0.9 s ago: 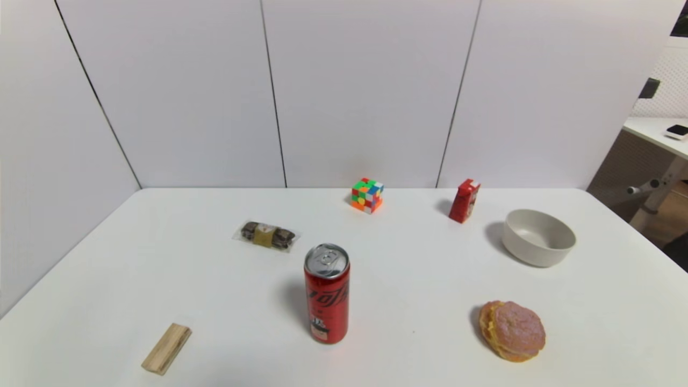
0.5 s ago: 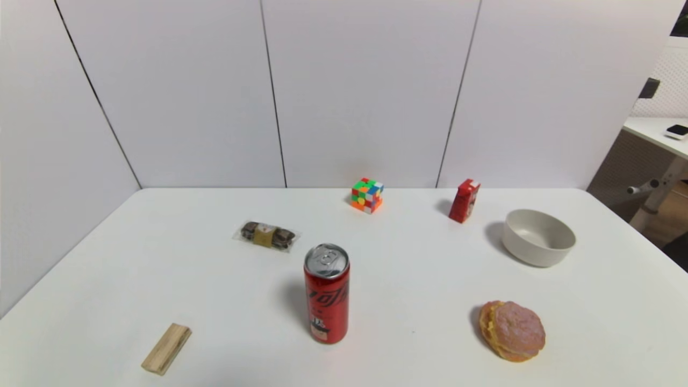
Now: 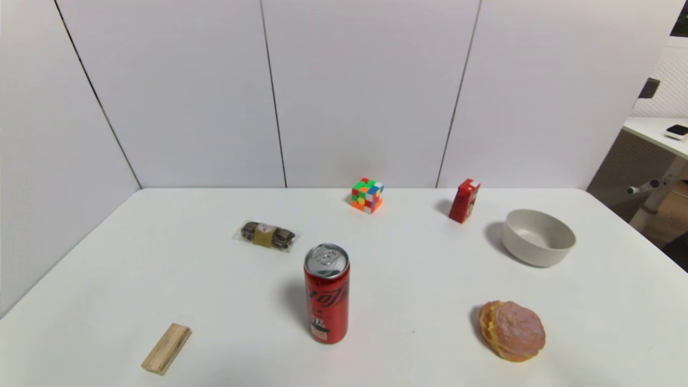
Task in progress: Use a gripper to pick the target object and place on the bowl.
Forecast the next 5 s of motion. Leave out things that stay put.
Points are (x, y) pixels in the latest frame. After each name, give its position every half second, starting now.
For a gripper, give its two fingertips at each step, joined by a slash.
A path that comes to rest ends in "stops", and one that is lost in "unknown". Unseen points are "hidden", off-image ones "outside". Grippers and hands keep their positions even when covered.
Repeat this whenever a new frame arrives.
red Coca-Cola can: (327, 293) (327, 293) (327, 293) (327, 293) (327, 293) (327, 293) (327, 293) (327, 293) (329, 289) (342, 264) (406, 211)
robot's right gripper: outside outside (382, 41)/(428, 30) (303, 214)/(348, 168) (321, 297)/(356, 236) (323, 327)/(355, 266) (304, 330)/(337, 275) (289, 317)/(324, 267) (300, 303)/(319, 276) (302, 290)/(322, 264) (363, 214)/(382, 195)

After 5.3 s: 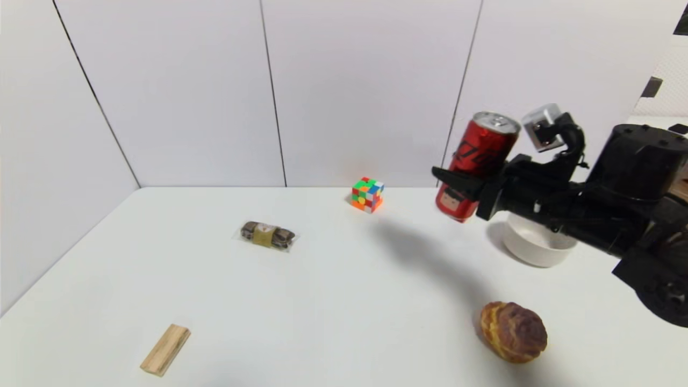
red Coca-Cola can: (476, 166) (506, 177) (536, 189) (564, 200) (552, 204) (549, 208) stops
robot's right gripper: (440, 171)/(460, 159) (534, 160)/(554, 152) (545, 193)/(565, 184) (528, 205)/(547, 196) (519, 208)/(537, 199) (518, 193)/(545, 180) (551, 124)/(585, 112) (625, 63)/(648, 41) (656, 133)/(670, 108) (654, 297)/outside outside

